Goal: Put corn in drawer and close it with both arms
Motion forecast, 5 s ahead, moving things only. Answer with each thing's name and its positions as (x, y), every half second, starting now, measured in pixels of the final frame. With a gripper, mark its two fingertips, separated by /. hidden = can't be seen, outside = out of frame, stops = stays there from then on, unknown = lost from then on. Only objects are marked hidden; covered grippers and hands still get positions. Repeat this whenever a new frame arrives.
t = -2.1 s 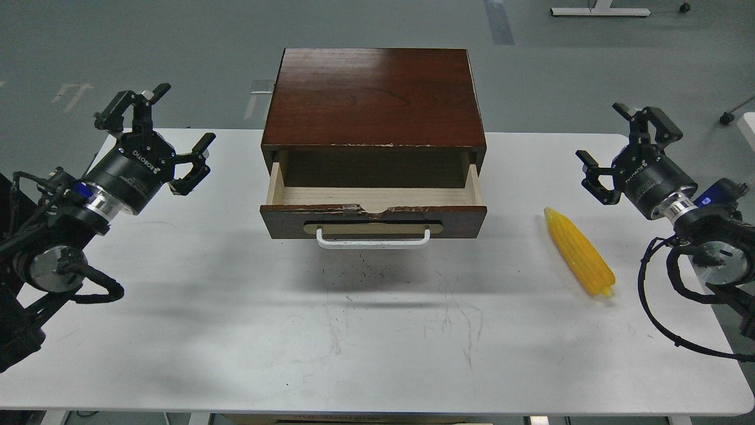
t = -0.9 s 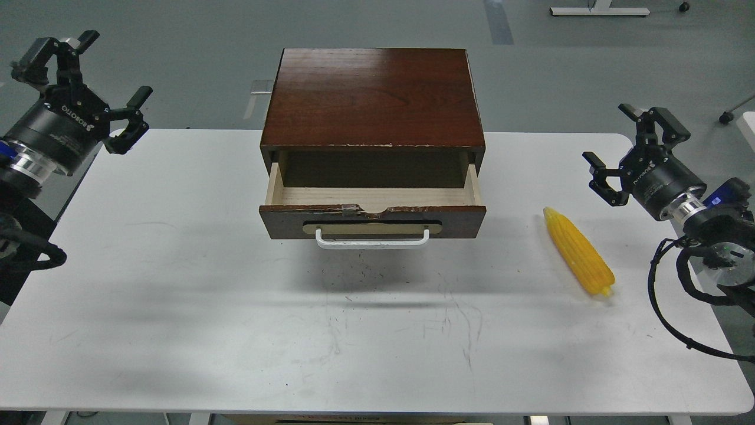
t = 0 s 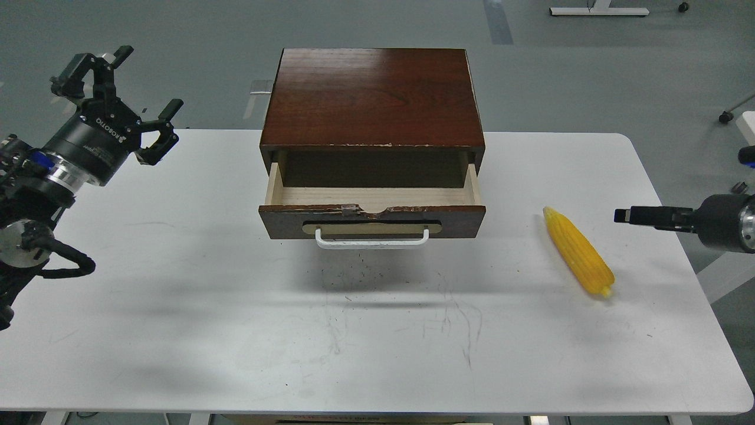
yellow corn cob: (579, 251) (579, 251) (583, 251) (566, 143) (458, 47) (358, 118) (356, 161) (358, 174) (368, 185) (374, 181) (374, 181)
robot's left gripper: (119, 44)/(169, 92) (122, 46)/(172, 94) (121, 47)/(171, 95) (120, 46)/(170, 95) (120, 46)/(169, 95) (116, 45)/(166, 93) (112, 45)/(162, 94) (112, 49)/(162, 97) (112, 49)/(162, 98) (118, 51)/(166, 100) (134, 62)/(179, 110)
robot's right gripper: (617, 212)/(654, 219) (565, 248)/(599, 245) (578, 259)/(582, 259) (579, 133)/(585, 132) (432, 49)/(439, 43) (368, 134)/(371, 126) (367, 176)/(368, 164) (372, 198)/(377, 164) (368, 178)/(379, 127) (430, 27)/(469, 19) (582, 44)/(573, 91)

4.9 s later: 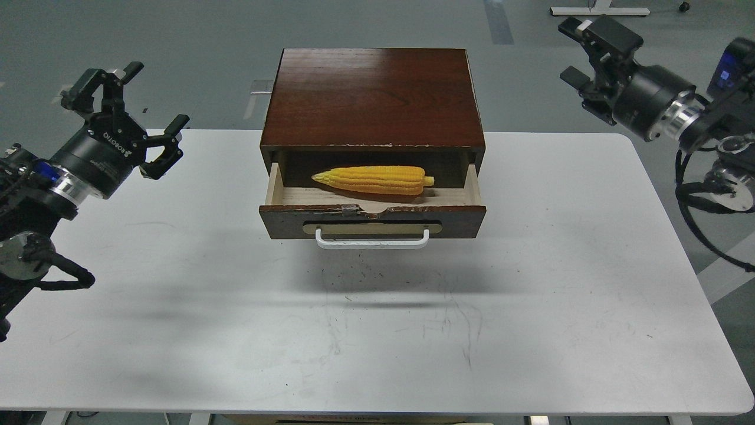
yellow corn cob: (374, 181) (374, 181) (374, 181) (374, 181) (374, 181) (374, 181) (374, 181) (370, 167) (371, 160) hidden hidden
wooden drawer with white handle: (373, 198) (373, 198) (373, 198) (373, 198) (373, 198) (373, 198) (373, 198) (369, 184) (372, 177) (372, 169) (372, 162)
robot's left gripper: (132, 61)/(177, 109) (159, 66)/(197, 115) (274, 54)/(281, 87) (428, 229)/(427, 227) (417, 285)/(417, 285) (388, 256)/(388, 256) (378, 245)/(378, 245) (366, 227)/(366, 227) (369, 222)/(369, 222) (363, 215)/(363, 215) (362, 203)/(362, 203)
robot's right gripper: (573, 33)/(568, 80) (616, 107)/(582, 151) (614, 132)/(581, 174) (613, 136)/(581, 178) (612, 141)/(580, 183) (609, 145)/(579, 187) (609, 148)/(578, 190) (608, 153)/(577, 194) (608, 157)/(578, 198) stops

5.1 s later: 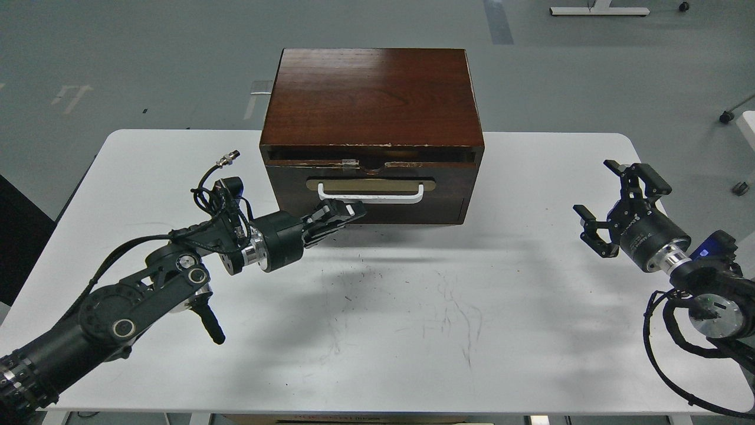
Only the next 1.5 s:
robot's left gripper: (362, 203)/(362, 203) (358, 192)/(358, 192) (352, 186)/(352, 186) (362, 209)/(357, 216)

